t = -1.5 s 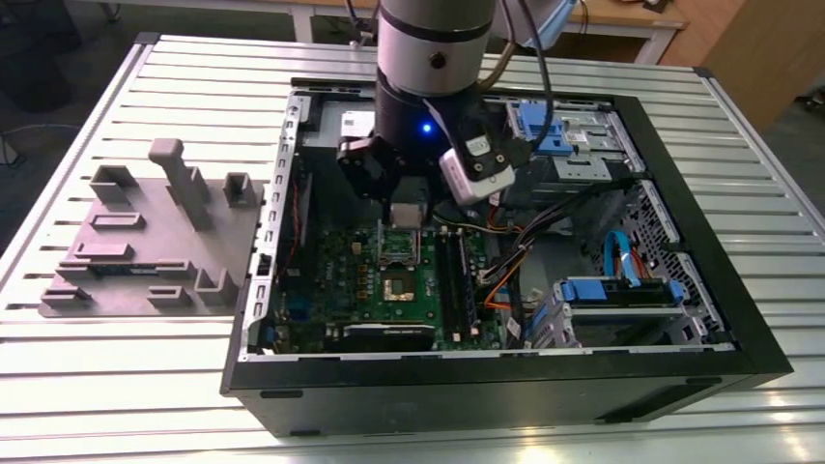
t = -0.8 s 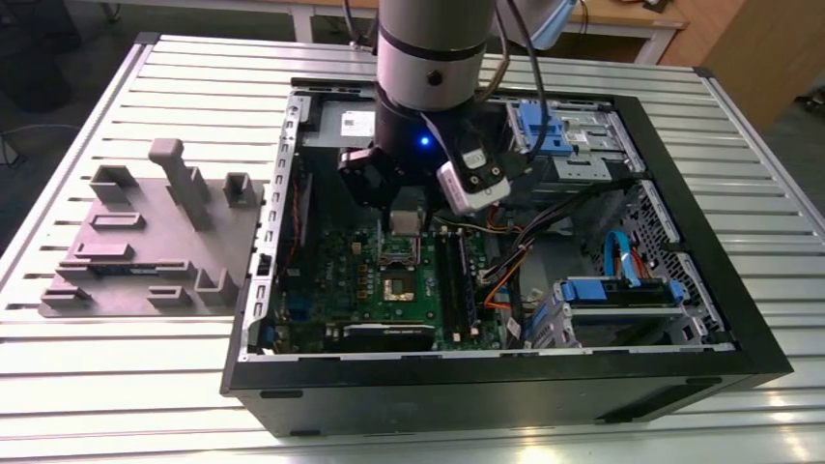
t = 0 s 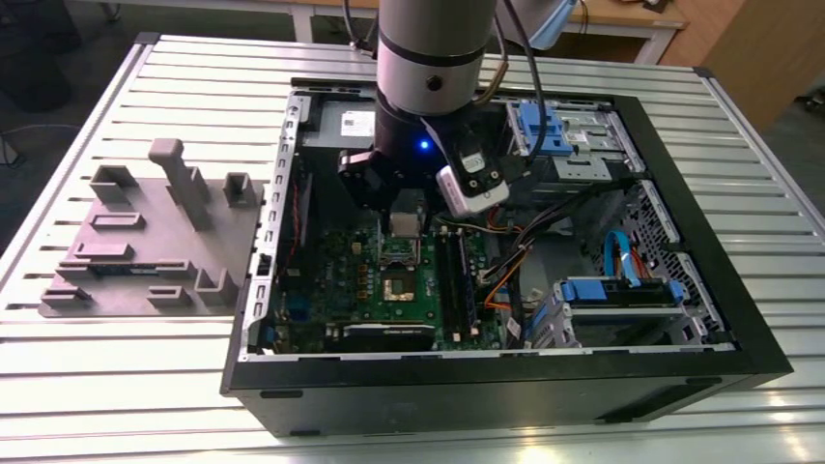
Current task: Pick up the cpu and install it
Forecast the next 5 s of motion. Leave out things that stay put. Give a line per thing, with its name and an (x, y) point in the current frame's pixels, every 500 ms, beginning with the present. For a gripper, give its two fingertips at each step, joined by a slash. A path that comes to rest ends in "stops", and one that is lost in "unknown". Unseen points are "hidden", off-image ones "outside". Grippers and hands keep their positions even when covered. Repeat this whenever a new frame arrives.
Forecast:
square silver CPU: (405, 226) (404, 228) (404, 231) (404, 234) (404, 237) (404, 241) (404, 245) (404, 249) (403, 251) stops
gripper: (424, 227)/(391, 226) (424, 227)/(391, 226) (424, 227)/(391, 227) (423, 234)/(390, 233) (423, 240)/(390, 239) (422, 246)/(390, 245) (423, 248)/(390, 248) (422, 251)/(390, 251) stops

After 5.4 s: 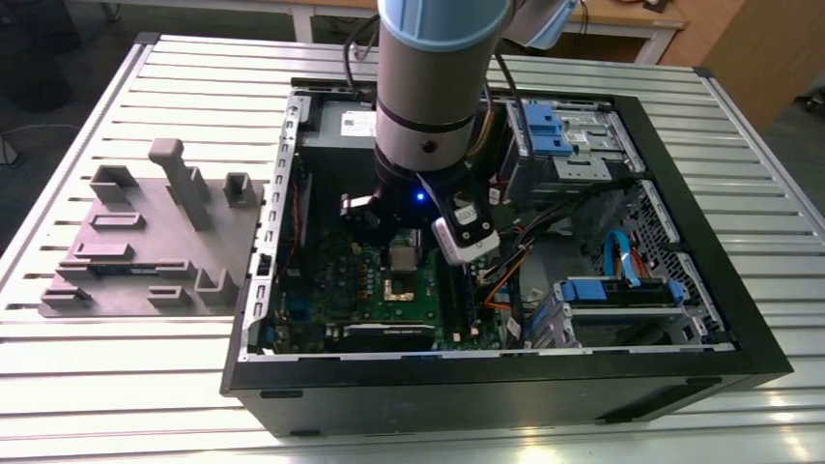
square silver CPU: (402, 259) (402, 261) (402, 263) (402, 264) (402, 265) (402, 269) (401, 275) (400, 279) stops
gripper: (421, 260)/(390, 259) (421, 263)/(389, 263) (421, 263)/(389, 263) (421, 263)/(389, 263) (421, 264)/(389, 264) (421, 269)/(389, 269) (419, 275)/(388, 275) (418, 280)/(387, 279) stops

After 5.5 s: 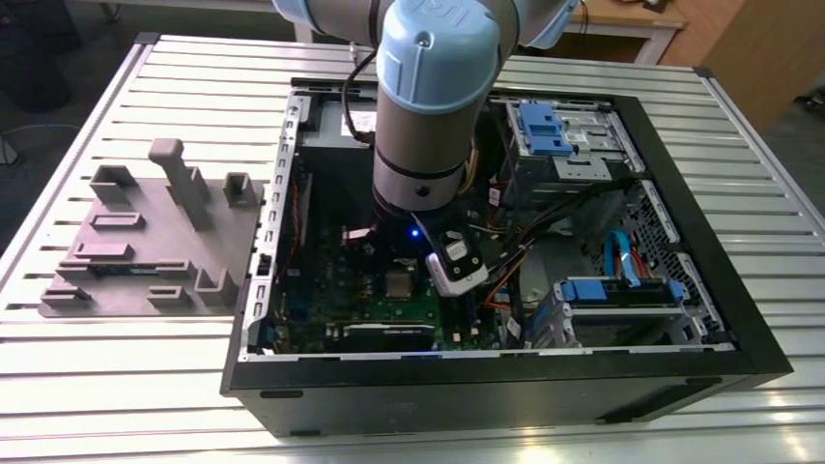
gripper: (419, 284)/(383, 283) (419, 279)/(383, 279) (418, 273)/(387, 273) (409, 273)/(395, 273) (402, 273)/(402, 273) (402, 273)/(402, 273) (402, 272)/(402, 272) (402, 272)/(402, 272) (408, 272)/(408, 272) (409, 272)/(409, 272) (410, 265)/(410, 265)

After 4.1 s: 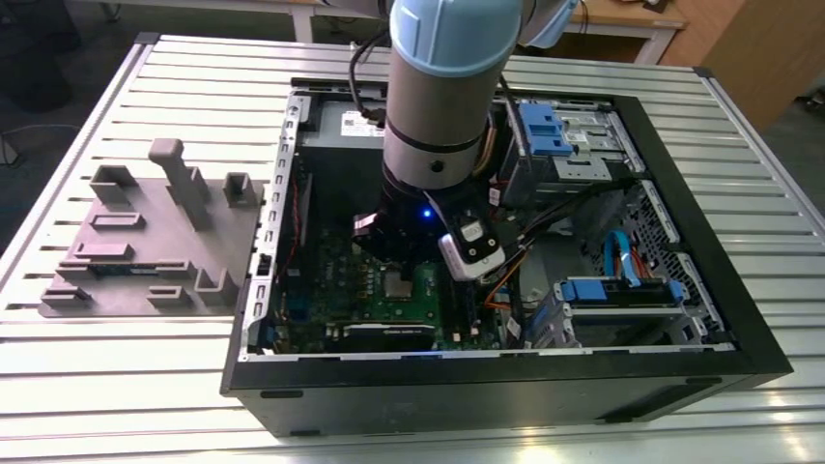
gripper: (408, 273)/(408, 273) (409, 271)/(409, 271) (410, 263)/(410, 263) (412, 252)/(412, 252) (414, 241)/(413, 241) (415, 233)/(415, 233) stops

